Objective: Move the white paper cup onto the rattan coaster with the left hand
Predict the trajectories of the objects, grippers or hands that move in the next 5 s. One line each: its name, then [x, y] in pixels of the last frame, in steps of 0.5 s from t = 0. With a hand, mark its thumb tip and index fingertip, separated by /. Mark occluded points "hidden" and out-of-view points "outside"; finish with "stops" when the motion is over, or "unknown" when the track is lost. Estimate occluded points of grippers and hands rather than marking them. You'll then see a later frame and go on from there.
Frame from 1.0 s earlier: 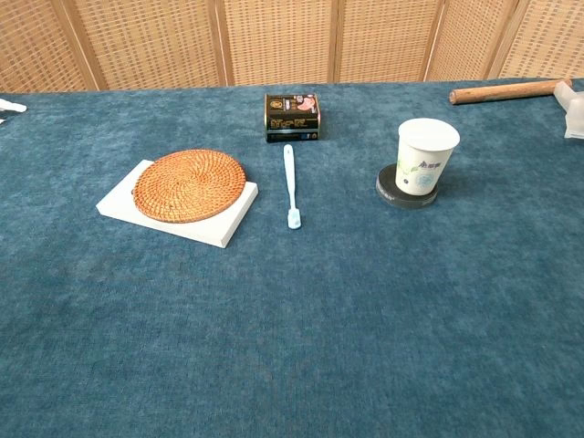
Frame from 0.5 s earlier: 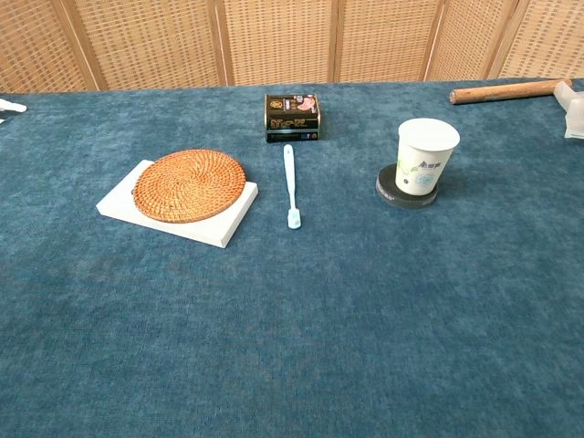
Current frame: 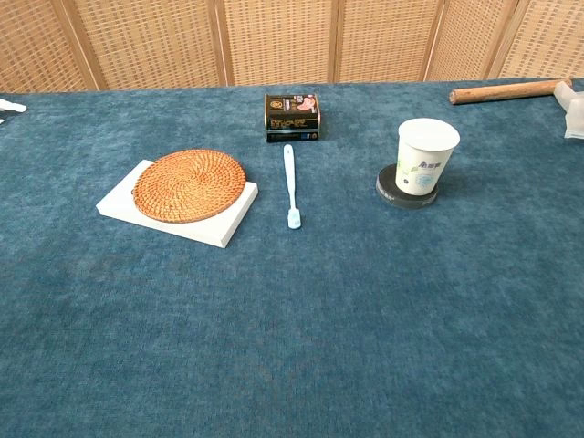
white paper cup: [425, 156] [425, 156] [425, 156] [425, 156] [425, 156] [425, 156] [425, 156] [426, 151] [399, 121] [296, 96] [161, 114]
five-fingered robot hand: outside outside [114, 158]/[143, 74] [258, 149]/[279, 81] [369, 152]/[388, 89] [411, 162]/[435, 98] [426, 172]/[454, 109] [433, 155]/[453, 122] [406, 118]/[426, 88] [299, 92]/[321, 59] [163, 111]/[185, 78]

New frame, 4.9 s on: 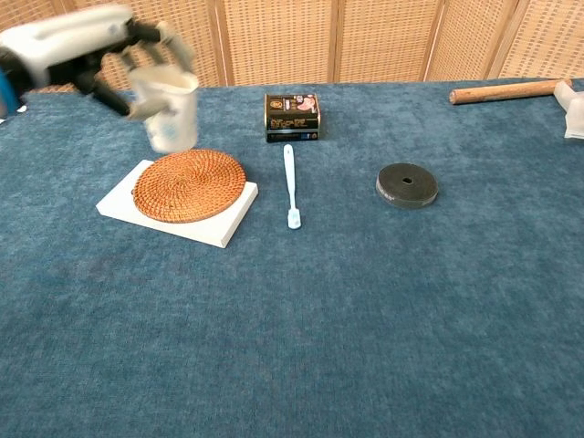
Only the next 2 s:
white paper cup: [167, 108] [140, 140] [163, 150] [168, 152] [168, 152]
five-fingered robot hand: [168, 104]/[190, 70] [142, 139]/[164, 109] [161, 155]/[187, 116] [164, 157]/[193, 97] [114, 107]/[138, 35]

